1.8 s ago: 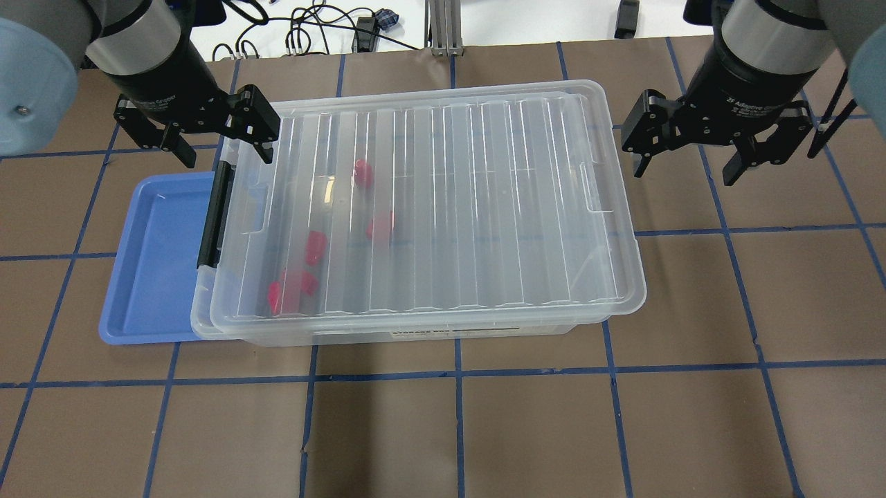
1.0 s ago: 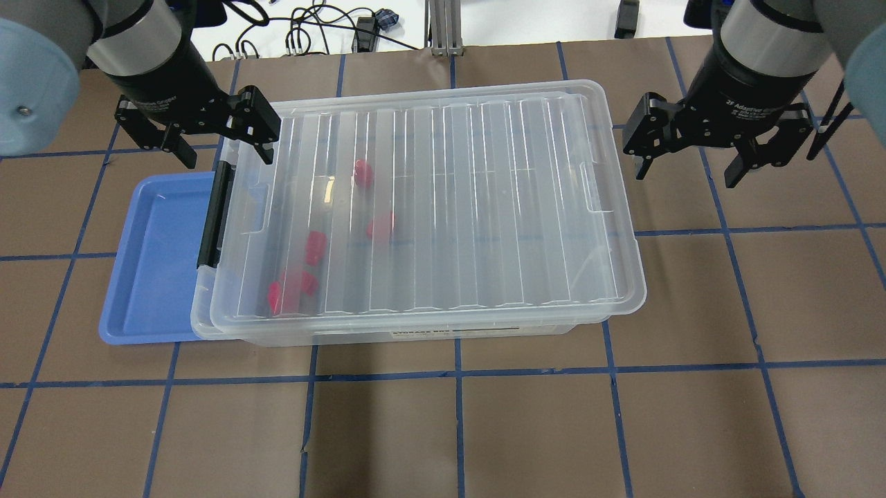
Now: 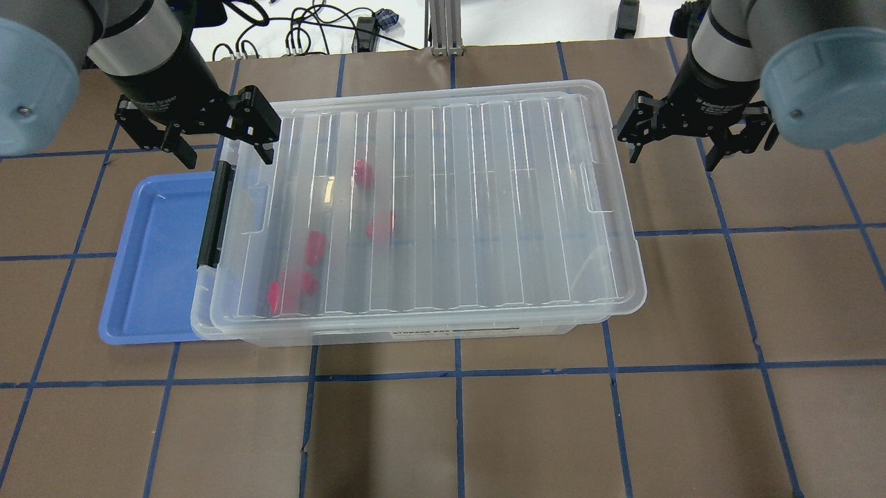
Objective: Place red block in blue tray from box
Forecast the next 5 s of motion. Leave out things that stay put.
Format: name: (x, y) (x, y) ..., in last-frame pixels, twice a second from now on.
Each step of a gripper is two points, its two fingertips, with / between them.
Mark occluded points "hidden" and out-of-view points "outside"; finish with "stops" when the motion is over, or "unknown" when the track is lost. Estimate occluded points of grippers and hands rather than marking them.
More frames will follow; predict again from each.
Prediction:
clear plastic lid: (425, 202) (425, 202) (425, 202) (425, 202) (425, 202) (431, 201) (459, 199) (493, 198) (529, 196) (550, 195) (562, 195)
robot's left gripper: (198, 163)/(268, 158) (198, 163)/(268, 158) (197, 163)/(268, 158) (197, 163)/(268, 158) (198, 163)/(268, 159) (198, 164)/(269, 159) (198, 164)/(268, 159) (198, 164)/(269, 159) (200, 163)/(270, 158) (204, 164)/(271, 159) (232, 182)/(292, 178)
robot's right gripper: (636, 158)/(706, 166) (618, 165)/(682, 172) (607, 173)/(668, 181) (604, 176)/(663, 184) (604, 177)/(663, 186) (610, 176)/(669, 185) (630, 175)/(690, 180) (667, 173)/(728, 174) (703, 171)/(765, 168) (728, 170)/(790, 166) (737, 170)/(799, 166)

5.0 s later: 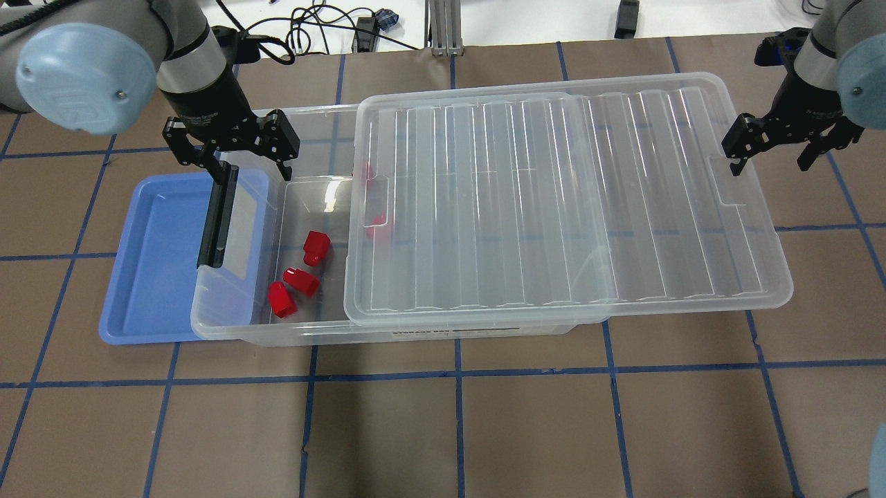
red block: (316, 248) (316, 248) (316, 248) (316, 248) (316, 248) (316, 248) (314, 246) (305, 225) (282, 195) (221, 179) (138, 211)
robot's left gripper: (231, 182)/(291, 178) (267, 197)/(319, 196) (280, 223)/(330, 224) (286, 236)/(334, 238) (291, 244)/(338, 245) (294, 243)/(338, 245) (305, 245)/(330, 246) (302, 225)/(320, 225) (284, 192)/(303, 190) (200, 177)/(220, 174) (133, 209)/(150, 209)
robot's right gripper: (737, 170)/(799, 166) (739, 169)/(802, 165) (742, 170)/(805, 164) (743, 168)/(807, 163) (750, 168)/(815, 162) (753, 165)/(818, 159) (767, 136)/(837, 131) (786, 123)/(865, 119) (793, 135)/(876, 132) (778, 141)/(862, 141) (765, 147)/(846, 147)

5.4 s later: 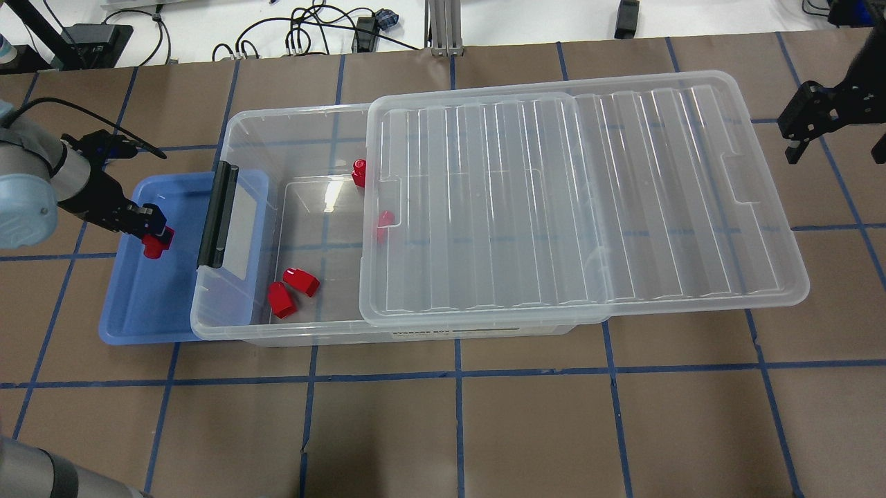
clear plastic lid: (577, 192) (577, 192) (577, 192) (577, 192) (577, 192) (573, 192) (555, 193) (502, 196) (454, 199) (437, 200) (430, 201)
red block: (156, 242) (177, 253) stops
robot's left gripper: (151, 237)/(167, 237) (153, 240)/(177, 241) (126, 197)/(174, 199) (163, 145)/(225, 145) (189, 140)/(261, 140) (193, 133)/(265, 134) (201, 134)/(271, 135) (192, 154)/(264, 155) stops
robot's right gripper: (791, 157)/(871, 156) (810, 167)/(885, 166) (797, 176)/(867, 175) (788, 181)/(856, 182) (781, 187)/(848, 188) (774, 189)/(841, 193) (755, 189)/(822, 196) (703, 188)/(768, 197) (657, 188)/(722, 198) (641, 189)/(704, 198) (632, 189)/(696, 199)

